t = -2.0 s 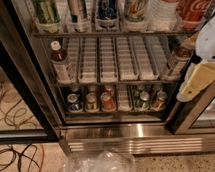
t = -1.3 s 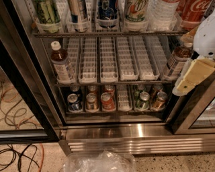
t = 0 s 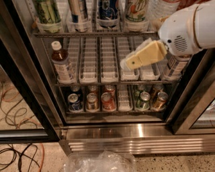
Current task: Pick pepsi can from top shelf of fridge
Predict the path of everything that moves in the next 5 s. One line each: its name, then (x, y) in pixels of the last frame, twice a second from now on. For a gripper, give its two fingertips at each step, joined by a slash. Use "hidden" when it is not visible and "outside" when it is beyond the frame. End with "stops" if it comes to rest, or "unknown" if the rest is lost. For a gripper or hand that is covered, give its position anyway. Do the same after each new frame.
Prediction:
robot gripper with yellow fingers: (123, 66)/(152, 22) (120, 65)/(151, 22) (118, 64)/(149, 22) (106, 81)/(139, 41) (93, 91)/(126, 50) (81, 94)/(115, 51) (75, 91)/(110, 47) (83, 97)/(120, 57) (84, 117)/(120, 80) (78, 119)/(114, 82) (71, 117)/(112, 81)

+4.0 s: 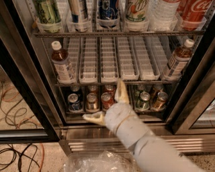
robot gripper with yellow fingers: (84, 117)/(120, 80) (78, 119)/(114, 82) (71, 117)/(112, 81) (68, 110)/(116, 80) (72, 100)/(128, 79) (71, 97)/(125, 77) (69, 91)/(124, 74) (69, 84)/(127, 69) (74, 69)/(137, 61) (72, 66)/(137, 60) (70, 57)/(134, 53)

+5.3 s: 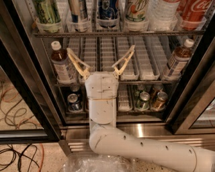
robot gripper with yellow fingers: (69, 49)/(133, 46) (77, 39)/(143, 40) (80, 37)/(146, 38) (80, 40)/(147, 38) (79, 45)/(147, 39) (78, 39)/(146, 32) (71, 29)/(138, 21) (70, 25)/(138, 18) (71, 19)/(138, 15) (73, 17)/(135, 14) (81, 10)/(126, 9)

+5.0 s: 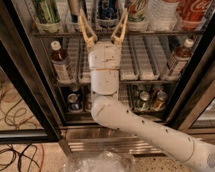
robot gripper with yellow fingers: (81, 10)/(126, 9) (79, 12)/(129, 11) (77, 14)/(132, 13) (79, 20)/(135, 18) (78, 27)/(136, 24) (80, 17)/(130, 14) (77, 13)/(128, 10) (83, 11)/(121, 8) (87, 9)/(117, 6) (85, 7)/(120, 5) (87, 0)/(122, 0)

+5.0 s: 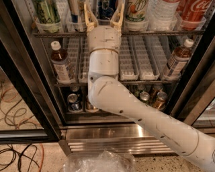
blue pepsi can: (108, 11) (108, 11) (108, 11) (108, 10) (107, 9) (106, 8) (106, 8) (106, 7) (106, 6) (108, 5) (107, 3)
robot gripper with yellow fingers: (87, 0)/(122, 0) (89, 0)/(124, 0) (92, 0)/(124, 0) (90, 0)/(123, 0) (92, 0)/(121, 0) (94, 0)/(119, 0) stops

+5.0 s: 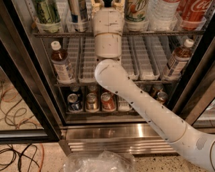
blue pepsi can: (107, 3) (106, 2) (107, 4) (107, 8) (107, 7) (106, 5) (106, 1) (109, 2) (111, 8) (112, 17) (113, 23)
robot gripper with yellow fingers: (95, 0)/(120, 0) (93, 0)/(119, 0) (94, 0)/(120, 0) (94, 5)/(120, 0) (93, 4)/(120, 0) (92, 3)/(119, 0) (90, 0)/(119, 0) (93, 0)/(122, 0) (96, 6)/(125, 3) (99, 15)/(127, 8) (100, 21)/(129, 12)

